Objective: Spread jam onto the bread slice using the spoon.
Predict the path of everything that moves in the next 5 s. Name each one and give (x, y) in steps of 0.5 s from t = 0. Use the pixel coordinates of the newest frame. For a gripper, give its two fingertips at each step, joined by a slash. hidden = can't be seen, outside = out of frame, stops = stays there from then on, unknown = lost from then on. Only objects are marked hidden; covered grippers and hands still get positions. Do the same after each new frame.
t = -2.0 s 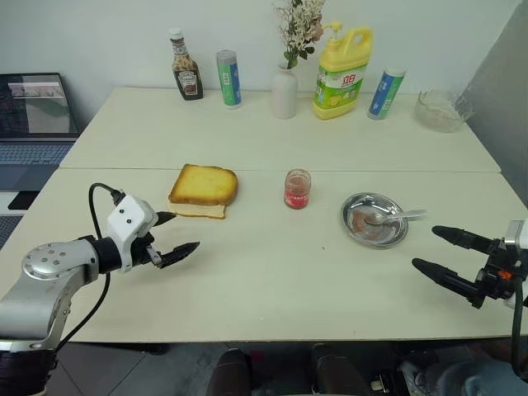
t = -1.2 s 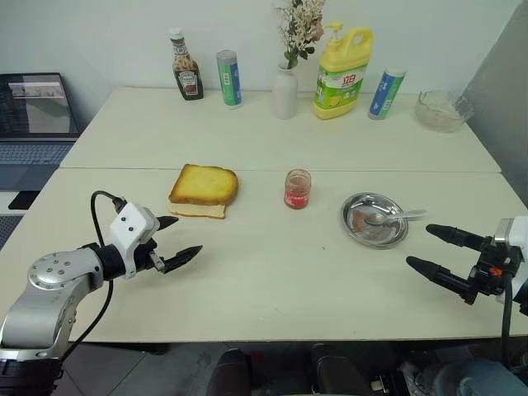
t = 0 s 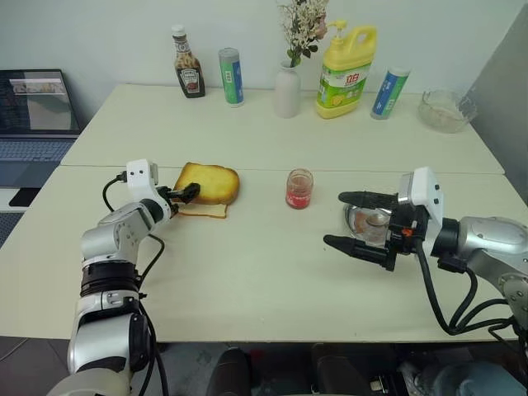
toasted bread slice: (205, 185) (210, 183) (235, 196) (269, 262) (290, 268) (291, 261) stops
left gripper: (194, 193)/(199, 186) (190, 190)/(192, 184) (207, 196)/(210, 191) (246, 239)/(248, 235) (276, 238)/(278, 239) (274, 219)/(277, 233) (254, 207)/(260, 241) (279, 224)/(278, 273) (289, 224)/(288, 273) (286, 222)/(286, 270) (282, 219)/(284, 266)
right gripper: (338, 196)/(323, 238) (338, 198)/(323, 240) (346, 199)/(332, 240) (374, 230)/(361, 271) (366, 253)/(356, 299) (370, 247)/(356, 291) (396, 230)/(374, 261) (455, 223)/(422, 218) (414, 209)/(410, 205) (407, 207)/(404, 203) (414, 198)/(411, 192)

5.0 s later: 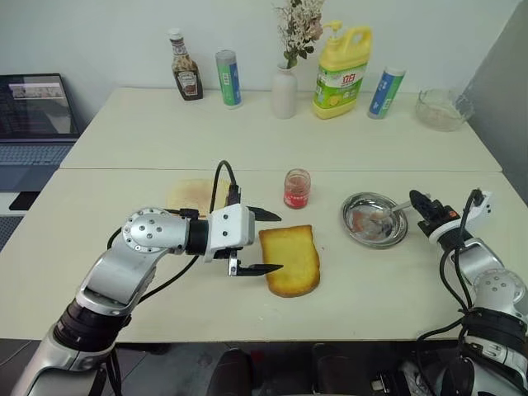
metal spoon: (396, 209) (355, 150) (302, 164) (299, 171) (295, 181) (299, 175) (295, 179) (297, 178) (300, 172) (302, 167) (299, 166)
left gripper: (282, 219)/(284, 266) (226, 192)/(248, 225) (233, 189)/(256, 220) (234, 187)/(258, 218) (236, 186)/(260, 217) (236, 187)/(259, 219) (233, 188)/(257, 219) (236, 191)/(258, 222) stops
right gripper: (414, 198)/(411, 192) (369, 127)/(365, 120) (298, 148)/(295, 144) (291, 158)/(288, 157) (285, 172)/(282, 171) (293, 166)/(290, 163) (289, 169)/(286, 167) (296, 168)/(293, 165) (301, 160)/(297, 155) (303, 151)/(300, 146) (297, 151)/(294, 147)

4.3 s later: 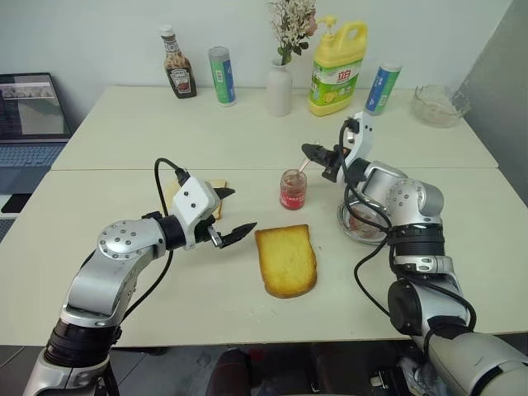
metal spoon: (303, 167) (300, 166) (298, 166) (296, 167) (295, 175) (295, 181) (298, 175) (296, 176) (296, 176) (297, 172) (299, 166)
right gripper: (305, 151)/(302, 146) (299, 151)/(296, 147) (293, 150)/(291, 147) (288, 153)/(285, 150) (287, 164)/(284, 162) (286, 172)/(285, 170) (293, 165)/(290, 163) (293, 166)/(291, 163) (294, 166)/(291, 162) (296, 161)/(293, 157) (300, 152)/(297, 147)

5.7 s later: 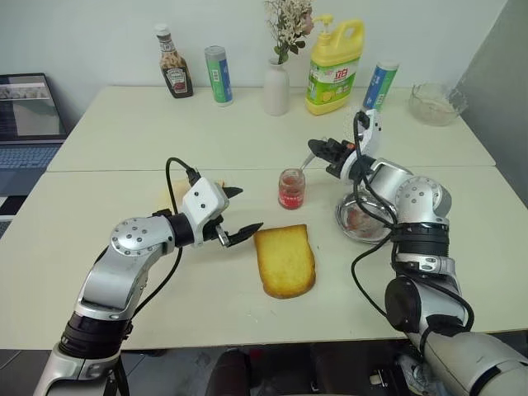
toasted bread slice: (288, 261) (288, 261) (288, 261) (288, 261) (288, 261) (288, 261) (288, 261) (287, 266) (285, 276) (284, 284) (284, 284)
metal spoon: (306, 162) (309, 155) (308, 157) (298, 177) (289, 214) (286, 223) (284, 230) (289, 231) (294, 241) (299, 243) (295, 238)
left gripper: (243, 190)/(263, 223) (243, 190)/(263, 223) (237, 202)/(256, 237) (233, 225)/(249, 264) (239, 240)/(252, 282) (243, 243)/(255, 285) (246, 240)/(257, 282) (246, 239)/(257, 281) (246, 238)/(257, 280) (243, 239)/(253, 281) (230, 248)/(242, 290)
right gripper: (311, 147)/(309, 142) (321, 135)/(318, 130) (320, 135)/(318, 129) (304, 154)/(302, 149) (284, 197)/(282, 193) (278, 211)/(277, 207) (273, 221)/(274, 215) (287, 214)/(285, 210) (298, 224)/(296, 219) (307, 224)/(304, 219) (304, 217)/(301, 213)

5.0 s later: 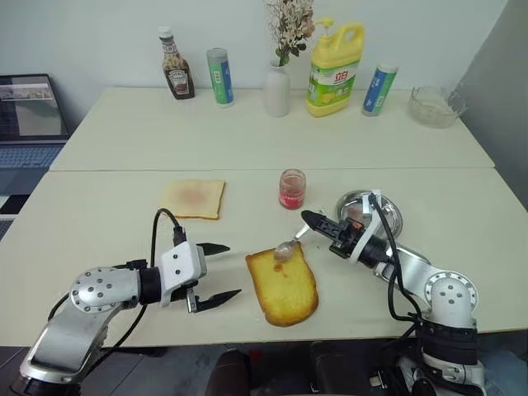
metal spoon: (295, 238) (291, 242) (289, 243) (293, 255) (298, 261) (306, 270) (303, 268) (373, 204) (401, 208) (404, 213) (403, 215)
left gripper: (230, 248)/(242, 290) (232, 261)/(242, 304) (235, 264)/(244, 308) (230, 265)/(241, 309) (225, 266)/(237, 309) (226, 263)/(238, 307) (229, 257)/(241, 302) (280, 217)/(290, 266) (312, 202)/(321, 250) (316, 202)/(324, 250) (320, 197)/(330, 244)
right gripper: (304, 217)/(301, 213) (299, 222)/(297, 217) (297, 223)/(295, 219) (298, 235)/(296, 231) (303, 239)/(301, 235) (307, 247)/(305, 243) (299, 245)/(298, 240) (385, 186)/(382, 181) (415, 193)/(412, 187) (417, 197)/(407, 194) (426, 197)/(396, 200)

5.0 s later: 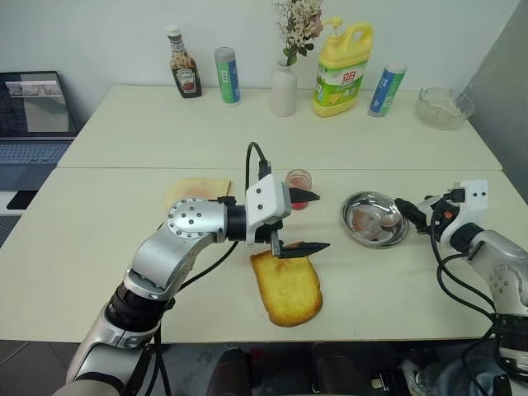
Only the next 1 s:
left gripper: (320, 197)/(330, 244) (319, 192)/(329, 238) (230, 200)/(248, 236)
right gripper: (426, 197)/(396, 200) (441, 182)/(408, 187) (414, 215)/(392, 247)

